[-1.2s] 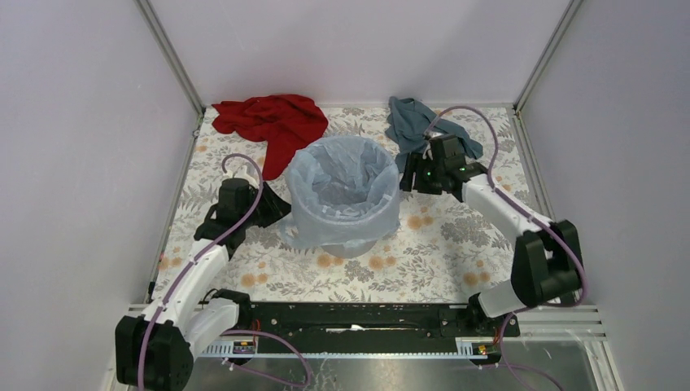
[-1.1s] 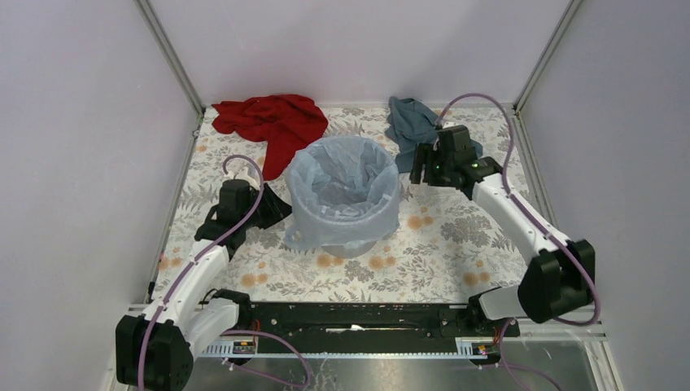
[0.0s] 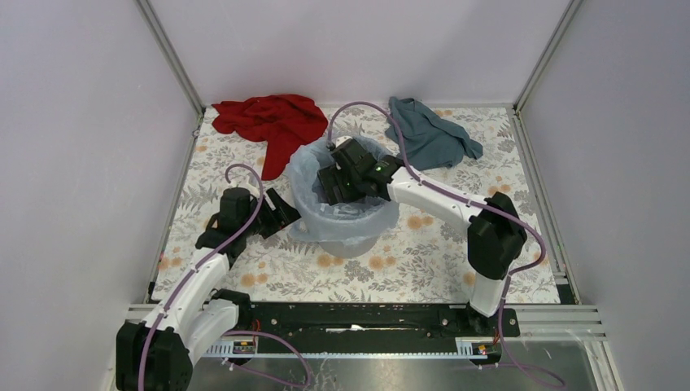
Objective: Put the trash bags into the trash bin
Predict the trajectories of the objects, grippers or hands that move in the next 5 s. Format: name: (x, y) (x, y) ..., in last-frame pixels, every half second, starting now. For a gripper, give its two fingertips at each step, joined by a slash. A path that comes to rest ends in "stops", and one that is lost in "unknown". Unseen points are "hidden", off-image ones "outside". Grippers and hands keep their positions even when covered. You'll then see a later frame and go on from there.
robot's left gripper: (287, 223)/(301, 214) (289, 230)/(304, 220) (295, 233)/(306, 226) (296, 237)/(306, 231) (295, 234)/(306, 227) (288, 225)/(303, 216) (279, 217)/(297, 208) (270, 203)/(292, 194) (278, 185)/(298, 179) (296, 186)/(315, 178) (294, 192)/(312, 185)
robot's right gripper: (331, 201)/(359, 190) (336, 200)/(364, 188) (332, 212)/(360, 200) (334, 220)/(361, 211) (330, 222)/(357, 213) (330, 227)/(357, 219) (329, 226)/(356, 217) (323, 209)/(351, 199) (326, 211)/(353, 200) (326, 210)/(352, 200) (334, 205)/(353, 200)

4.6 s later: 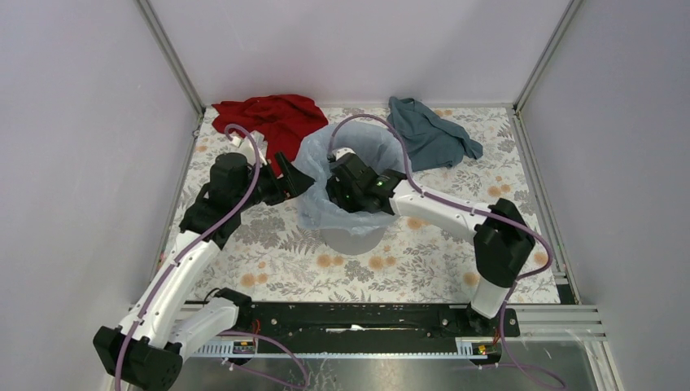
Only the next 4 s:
translucent blue trash bag: (350, 179) (349, 184) (349, 186) (349, 185) (349, 185) (349, 185) (343, 186) (322, 186) (310, 191)
grey trash bin: (351, 192) (351, 193) (351, 193) (351, 193) (351, 193) (351, 194) (346, 194) (324, 193) (313, 197)
robot's left gripper: (295, 187)/(314, 180) (294, 192)/(312, 186) (295, 194)/(314, 188) (289, 197)/(313, 191) (259, 181)/(287, 175) (257, 179)/(285, 172) (254, 178)/(282, 171) (236, 176)/(265, 169) (222, 169)/(253, 161)
robot's right gripper: (328, 212)/(354, 202) (329, 205)/(355, 197) (323, 190)/(352, 181) (332, 179)/(362, 167) (387, 169)/(418, 159) (389, 185)/(415, 182) (370, 197)/(393, 197) (344, 205)/(366, 203) (368, 199)/(394, 190)

